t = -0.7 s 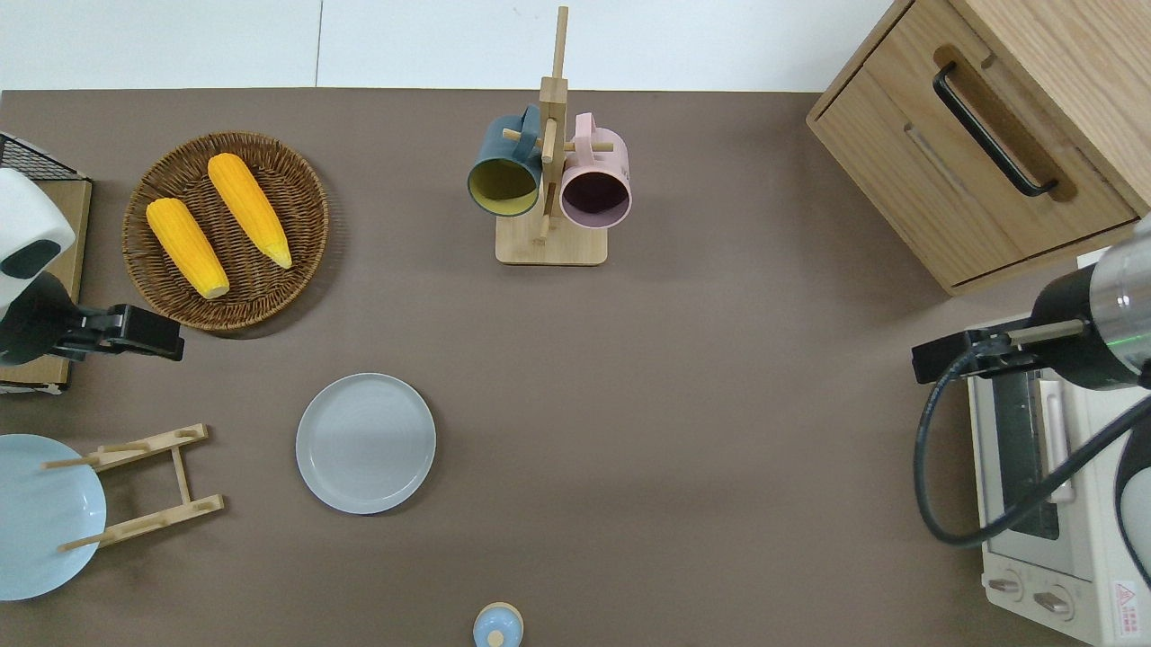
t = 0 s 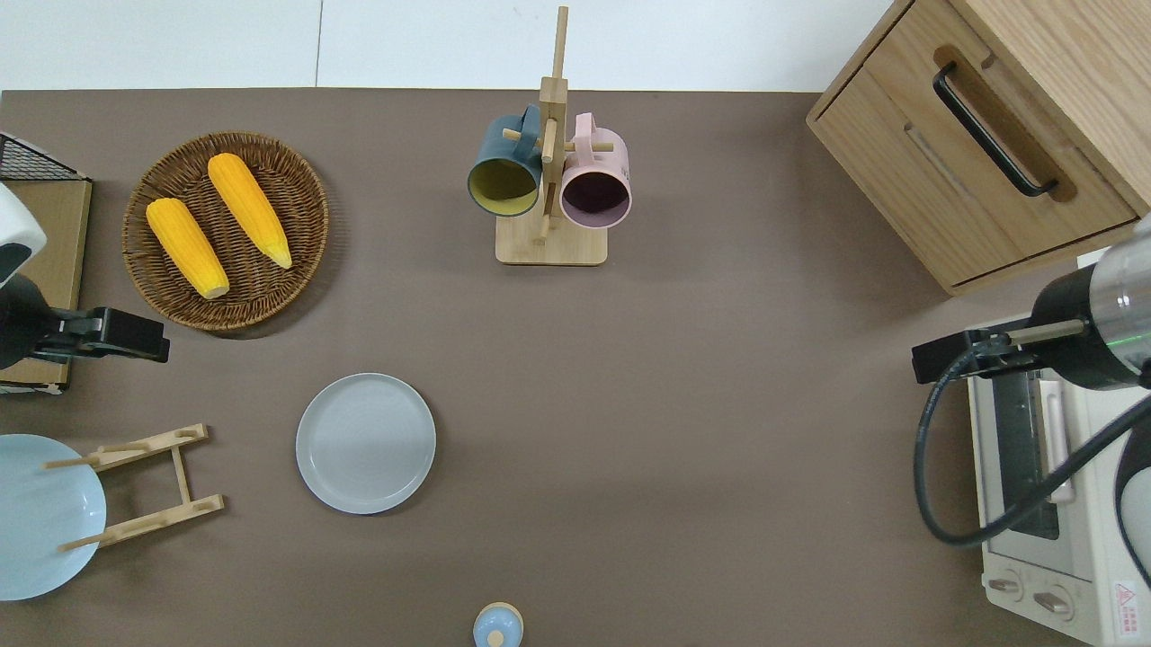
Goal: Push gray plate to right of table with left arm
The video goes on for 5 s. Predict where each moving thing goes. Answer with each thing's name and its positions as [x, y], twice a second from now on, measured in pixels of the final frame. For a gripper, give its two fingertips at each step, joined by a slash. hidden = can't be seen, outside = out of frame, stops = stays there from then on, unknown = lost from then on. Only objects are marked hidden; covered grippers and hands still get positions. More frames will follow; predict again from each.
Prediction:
gray plate: [365, 442] [365, 442] [365, 442] [365, 442] [365, 442] [365, 442] [402, 439] [448, 435] [495, 431] [607, 424] [676, 424]
robot's left gripper: [163, 352]/[68, 354] [176, 379]/[85, 381] [250, 405]/[170, 409] [301, 426]/[231, 430] [322, 444]/[257, 448] [329, 446]/[270, 449] [306, 445]/[298, 445] [320, 444]/[318, 444] [436, 438]/[434, 439] [547, 436]/[545, 436] [611, 438]/[609, 438]

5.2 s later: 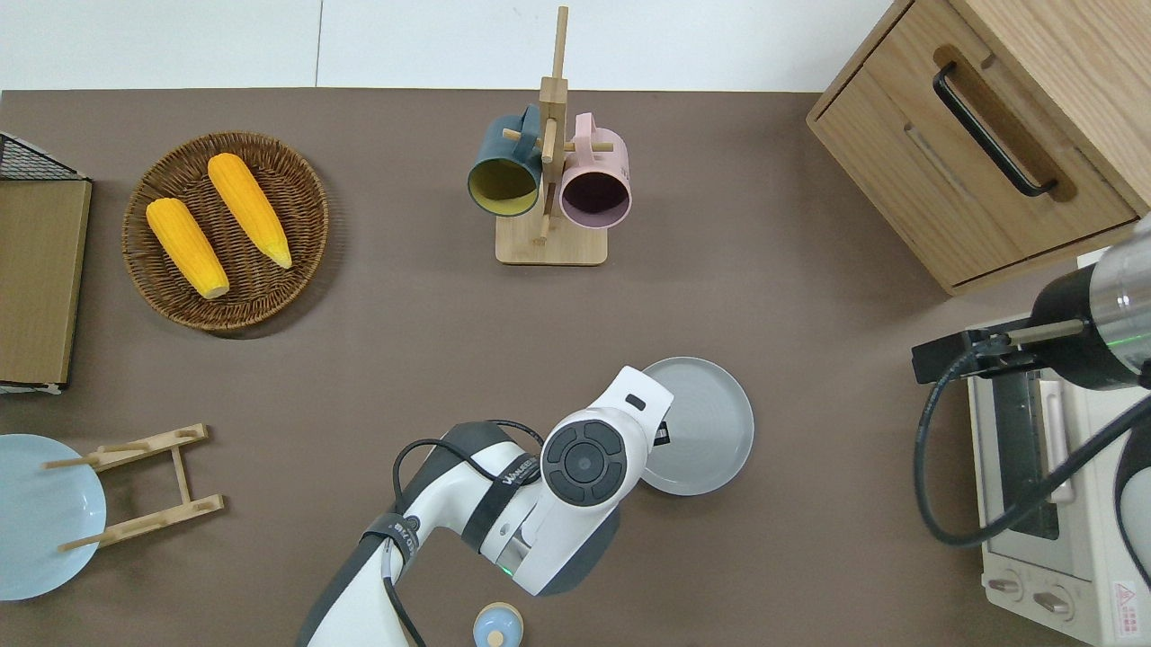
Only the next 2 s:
robot's left gripper: [622, 438]/[620, 439] [639, 435]/[610, 441] [573, 404]/[507, 413] [429, 404]/[354, 407] [275, 385]/[187, 380]

